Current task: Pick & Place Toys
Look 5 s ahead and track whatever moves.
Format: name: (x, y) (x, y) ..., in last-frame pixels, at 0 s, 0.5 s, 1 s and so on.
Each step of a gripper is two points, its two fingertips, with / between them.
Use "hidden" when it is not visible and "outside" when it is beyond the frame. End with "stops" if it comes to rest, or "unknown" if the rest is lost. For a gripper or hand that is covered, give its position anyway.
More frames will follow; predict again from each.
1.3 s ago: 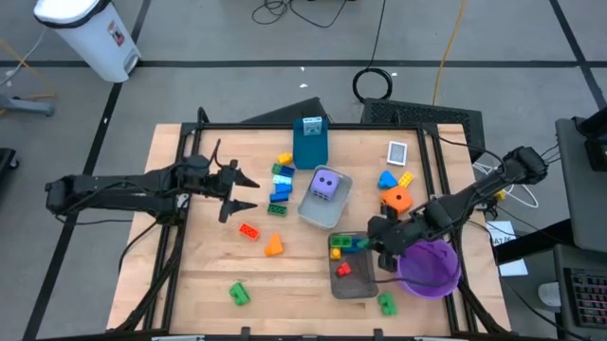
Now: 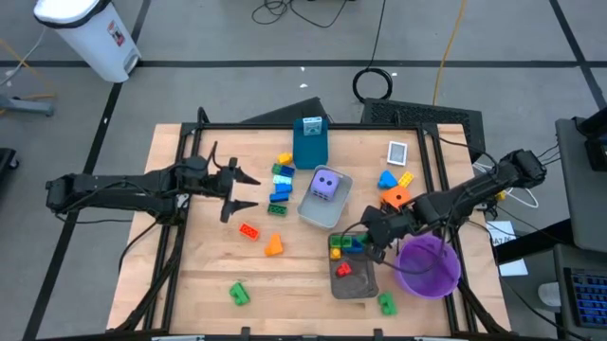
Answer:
orange-red toy brick: (249, 231) (249, 231) (249, 231) (249, 231) (249, 231) (249, 231) (249, 232) (250, 231) (258, 231) (273, 228) (274, 228)
robot's left gripper: (261, 184)/(259, 203) (262, 182)/(260, 202) (262, 182)/(260, 202) (262, 182)/(260, 202) (257, 201)/(253, 218) (252, 223)/(245, 240) (253, 223)/(246, 240) (250, 224)/(246, 236) (258, 226)/(255, 235) (274, 219)/(272, 225) (271, 214)/(269, 222)
robot's right gripper: (363, 241)/(365, 236) (359, 240)/(363, 231) (354, 242)/(355, 231) (331, 244)/(329, 231) (316, 221)/(316, 209) (311, 223)/(311, 211) (310, 226)/(310, 214) (310, 226)/(310, 214) (308, 225)/(307, 213) (290, 228)/(289, 215) (289, 228)/(288, 211)

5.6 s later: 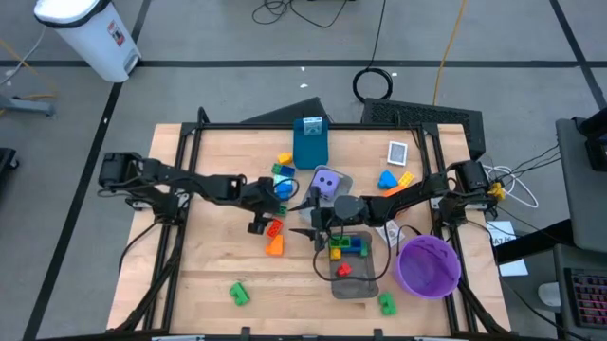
dark green toy brick: (277, 209) (277, 210) (278, 211) (284, 205) (289, 204) (293, 205) (295, 205) (296, 204) (307, 204) (334, 229) (349, 254)
robot's left gripper: (279, 202)/(276, 219) (277, 203)/(274, 218) (276, 207)/(275, 214) (282, 201)/(281, 210) (290, 203)/(289, 212) (295, 201)/(293, 210) (294, 201)/(293, 210) (294, 198)/(293, 208) (290, 183)/(289, 201) (279, 175)/(279, 195) (281, 180)/(280, 199)
robot's right gripper: (289, 228)/(288, 211) (289, 228)/(288, 211) (289, 228)/(288, 211) (291, 228)/(289, 211) (290, 221)/(291, 204) (292, 213)/(294, 197) (291, 212)/(293, 196) (291, 208)/(293, 199) (304, 207)/(304, 198) (342, 233)/(341, 224) (348, 267)/(347, 258)

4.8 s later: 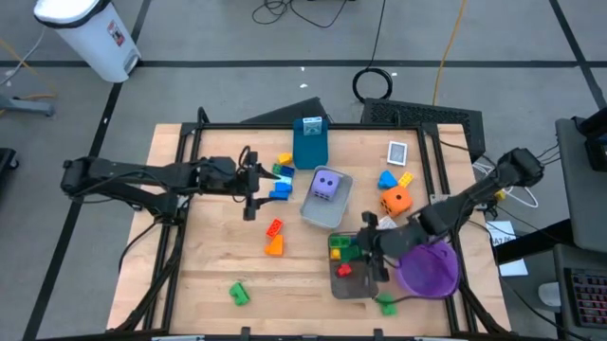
dark green toy brick: (350, 253) (347, 256) (343, 258) (341, 261) stops
long blue toy brick: (279, 195) (279, 195) (279, 195) (279, 195) (279, 195) (279, 195) (279, 195) (279, 195) (280, 196) (287, 192) (296, 185)
rounded blue toy brick: (283, 189) (283, 189) (283, 189) (283, 189) (283, 189) (283, 189) (283, 189) (287, 188) (294, 188) stops
red toy brick: (343, 270) (344, 271) (345, 272) (346, 274) (348, 279) stops
robot's left gripper: (281, 179)/(281, 198) (281, 180)/(280, 199) (279, 182)/(278, 200) (278, 182)/(278, 201) (275, 202)/(272, 219) (277, 195)/(277, 212) (273, 185)/(275, 200) (276, 190)/(278, 205) (280, 194)/(283, 204) (289, 191)/(292, 196) (298, 186)/(301, 189)
robot's right gripper: (349, 260)/(348, 251) (342, 264)/(341, 255) (339, 265)/(339, 256) (339, 266)/(338, 254) (335, 265)/(332, 251) (329, 258)/(326, 244) (325, 240)/(324, 226) (328, 225)/(326, 212) stops

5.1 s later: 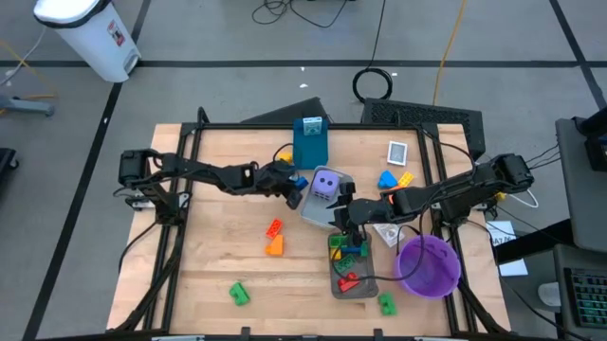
long blue toy brick: (298, 184) (301, 178) (303, 175) (303, 175) (305, 174) (309, 171) (311, 170) (311, 179) (310, 204) (309, 228) (313, 250)
robot's left gripper: (299, 184)/(302, 187) (303, 176)/(307, 179) (304, 174)/(307, 177) (304, 174)/(308, 176) (304, 174)/(308, 176) (313, 166)/(316, 169) (313, 167)/(316, 170) (316, 168)/(319, 172) (319, 196)/(320, 201) (310, 220)/(311, 226) (318, 253)/(317, 259)

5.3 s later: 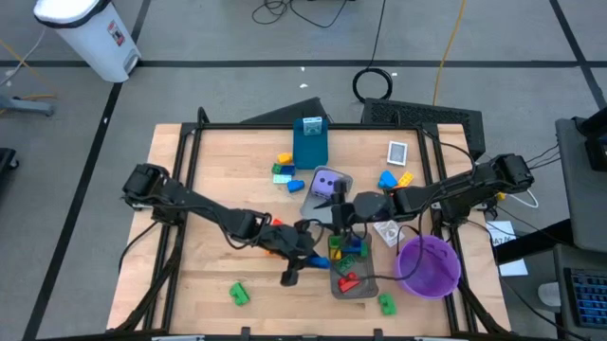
long blue toy brick: (318, 261) (316, 266) (319, 257) (326, 247) (331, 235) (336, 220) (336, 215) (336, 215) (337, 216) (347, 232) (355, 260)
robot's left gripper: (320, 260)/(319, 267) (318, 263)/(316, 270) (320, 256)/(318, 262) (329, 245)/(327, 252) (336, 228)/(335, 235) (338, 217)/(338, 224) (338, 212)/(338, 219) (338, 211)/(338, 217) (335, 204)/(335, 218) (300, 188)/(300, 205) (293, 196)/(293, 209)
robot's right gripper: (315, 223)/(314, 209) (312, 232)/(309, 217) (319, 229)/(317, 214) (346, 229)/(345, 214) (343, 233)/(342, 218) (332, 231)/(331, 216) (333, 219)/(334, 205) (335, 218)/(336, 207) (337, 215)/(337, 209) (348, 235)/(348, 229) (356, 262)/(356, 256)

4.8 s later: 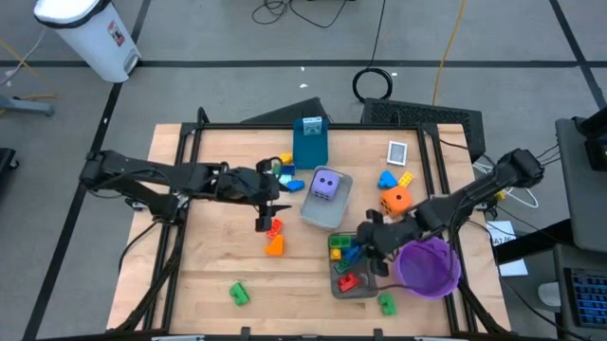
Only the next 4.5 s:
long blue toy brick: (353, 254) (357, 267) stops
robot's left gripper: (292, 191)/(292, 206) (294, 204)/(294, 215) (289, 211)/(288, 222) (272, 224)/(272, 236) (272, 195)/(274, 206) (278, 160)/(280, 169) (285, 150)/(288, 159) (284, 146)/(287, 156) (284, 141)/(285, 151) (281, 139)/(282, 150)
robot's right gripper: (354, 253)/(354, 247) (359, 267)/(358, 260) (358, 276)/(357, 267) (335, 273)/(331, 262) (315, 247)/(313, 233) (315, 235)/(314, 222) (315, 219)/(315, 206) (315, 211)/(315, 198) stops

